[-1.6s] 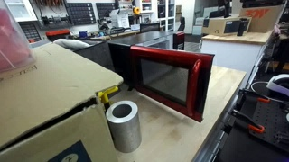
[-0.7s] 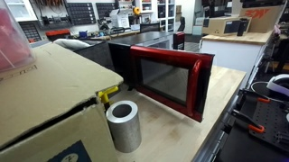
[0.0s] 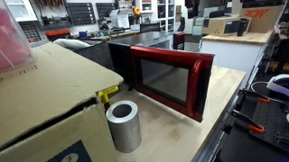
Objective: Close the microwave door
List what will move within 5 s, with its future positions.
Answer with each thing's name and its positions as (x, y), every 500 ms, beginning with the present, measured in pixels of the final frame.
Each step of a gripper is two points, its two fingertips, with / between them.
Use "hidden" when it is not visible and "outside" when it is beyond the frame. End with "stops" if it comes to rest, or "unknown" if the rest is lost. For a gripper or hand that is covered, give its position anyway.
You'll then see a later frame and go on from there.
red microwave door: (166, 79) (166, 79) (166, 79) (167, 78) (168, 78) (170, 75) (171, 70) (169, 65) (165, 63) stops
gripper: (195, 16)/(191, 18) (185, 24)/(183, 28) (182, 32)/(182, 37) (186, 41)/(189, 48) (190, 49)/(193, 58) (195, 48)/(199, 57) (205, 37)/(208, 47) (208, 34)/(210, 43) (205, 40)/(207, 47) (206, 43)/(205, 50) (205, 43)/(204, 50)

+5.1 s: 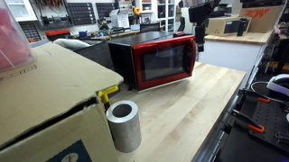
red microwave door: (165, 63) (165, 63) (165, 63) (165, 62) (164, 62) (164, 62) (163, 62) (162, 62) (161, 61) (159, 60) (158, 60)
gripper: (202, 44)/(201, 51) (189, 50)/(186, 58) (186, 49)/(181, 58) (186, 45)/(181, 55) (186, 44)/(184, 56) (183, 48)/(183, 54) (182, 50)/(182, 50) (180, 49)/(180, 49) (173, 45)/(174, 45) (170, 44)/(170, 44) (169, 44)/(171, 48)

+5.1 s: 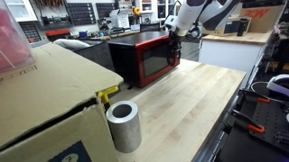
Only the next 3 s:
gripper: (170, 45)/(172, 51) (184, 57)/(188, 67) (192, 65)/(192, 72) (201, 46)/(196, 49) (217, 24)/(211, 26) (214, 11)/(207, 13) (211, 0)/(204, 1)

